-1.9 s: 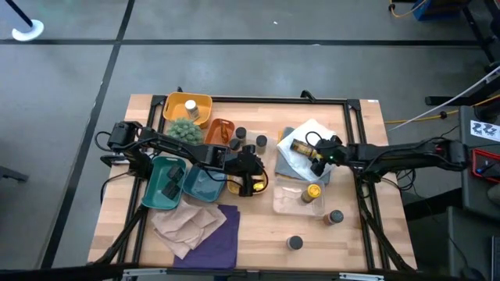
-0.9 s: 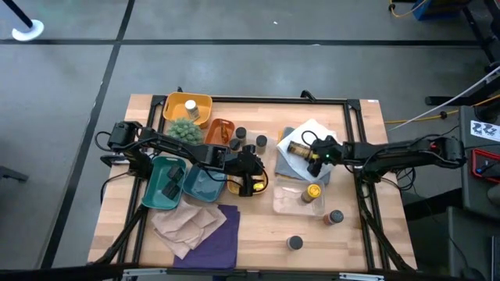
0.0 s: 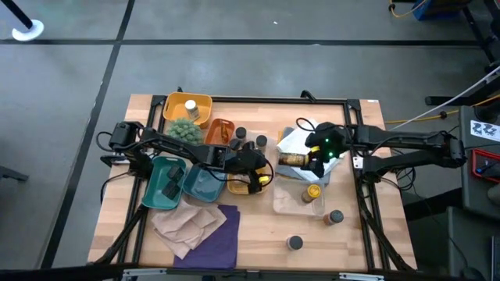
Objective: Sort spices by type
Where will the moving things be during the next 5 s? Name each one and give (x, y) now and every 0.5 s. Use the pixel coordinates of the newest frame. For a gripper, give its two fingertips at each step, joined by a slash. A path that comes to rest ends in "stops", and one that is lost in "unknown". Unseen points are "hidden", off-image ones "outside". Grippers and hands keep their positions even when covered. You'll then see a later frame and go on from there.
yellow-capped spice bottle: (295, 159) (296, 174) (297, 189) (297, 188) (293, 189) (293, 189) (292, 193) (291, 194) (293, 199) (295, 203) (295, 204)
robot's left gripper: (269, 163)/(271, 175) (267, 156)/(273, 166) (277, 160)/(282, 170) (279, 171)/(283, 181) (278, 176)/(282, 187) (280, 181)/(283, 192) (279, 180)/(281, 191) (278, 180)/(280, 191) (278, 175)/(281, 186) (278, 175)/(281, 186) (280, 181)/(282, 193)
robot's right gripper: (301, 170)/(303, 161) (305, 190)/(306, 180) (305, 197)/(306, 186) (305, 196)/(305, 186) (300, 193)/(301, 182) (296, 191)/(298, 181) (294, 194)/(295, 185) (293, 196)/(294, 187) (296, 200)/(297, 191) (299, 207)/(299, 198) (298, 205)/(298, 196)

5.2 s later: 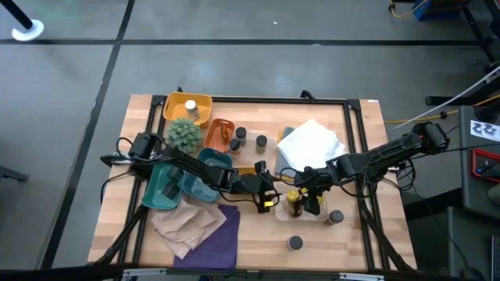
yellow-capped spice bottle: (295, 204) (290, 197) stops
robot's left gripper: (281, 182)/(282, 194) (282, 180)/(282, 192) (282, 179)/(283, 191) (282, 179)/(283, 191) (282, 180)/(282, 192) (277, 176)/(277, 189) (268, 175)/(268, 188) (259, 188)/(258, 201) stops
robot's right gripper: (297, 204)/(297, 195) (292, 200)/(293, 190) (292, 199)/(292, 189) (292, 202)/(292, 189) (295, 204)/(295, 192) (301, 201)/(301, 188) (298, 208)/(297, 194) (304, 237)/(299, 220) (304, 249)/(299, 232) stops

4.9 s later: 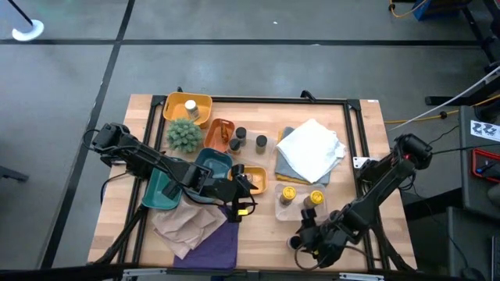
black-capped pale spice jar: (295, 243) (294, 244) (293, 244) hidden hidden (249, 164) (249, 146) hidden hidden hidden (247, 151)
robot's left gripper: (258, 190)/(258, 203) (258, 190)/(258, 203) (258, 189)/(257, 202) (239, 171)/(239, 185) (218, 162)/(218, 176) (214, 166)/(214, 178) (216, 167)/(216, 179) (216, 167)/(216, 179) (216, 167)/(216, 179) (216, 166)/(216, 179) (211, 155)/(212, 168)
robot's right gripper: (301, 250)/(296, 234) (294, 254)/(290, 238) (290, 253)/(287, 240) (280, 253)/(275, 240) (259, 217)/(253, 205) (250, 160)/(248, 148) (246, 153)/(244, 142) (247, 155)/(245, 145) (247, 157)/(245, 144) (248, 156)/(246, 142) (259, 151)/(258, 136)

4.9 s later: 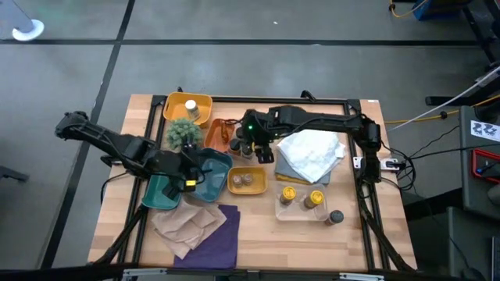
black-capped red spice jar: (334, 218) (334, 218) (334, 218) (334, 218) (334, 218) (334, 218) (334, 218) (333, 218) (332, 220) (327, 225) (310, 223)
robot's left gripper: (213, 157)/(214, 170) (205, 143)/(207, 156) (206, 141)/(209, 153) (210, 145)/(213, 157) (215, 150)/(218, 162) (216, 151)/(219, 163) (216, 151)/(219, 163) (216, 151)/(219, 163) (216, 151)/(219, 163) (216, 150)/(219, 162) (210, 143)/(213, 156)
robot's right gripper: (255, 152)/(253, 137) (281, 167)/(279, 152) (311, 194)/(314, 178) (331, 225)/(339, 210) (336, 225)/(343, 210) (336, 224)/(342, 209) (335, 221)/(341, 206) (332, 226)/(338, 212) (333, 224)/(337, 214) (331, 240)/(335, 229) (313, 227)/(316, 215)

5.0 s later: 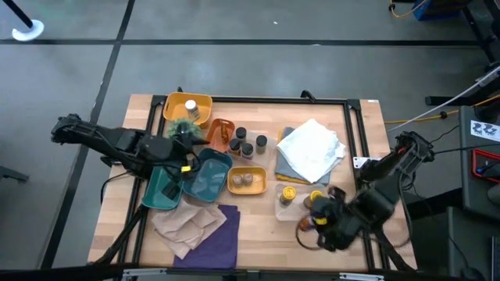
black-capped red spice jar: (310, 223) (277, 173) (262, 156) stops
robot's left gripper: (210, 143)/(213, 156) (191, 137)/(192, 150) (193, 144)/(194, 156) (192, 143)/(194, 154) (195, 145)/(197, 157) stops
robot's right gripper: (313, 227)/(316, 215) (282, 176)/(284, 164) (268, 158)/(268, 148) (266, 156)/(266, 147) (265, 157)/(265, 148) (265, 158)/(265, 147) (271, 160)/(271, 145) (281, 154)/(280, 138) (307, 157)/(308, 141) (315, 157)/(317, 142) (315, 156)/(317, 141)

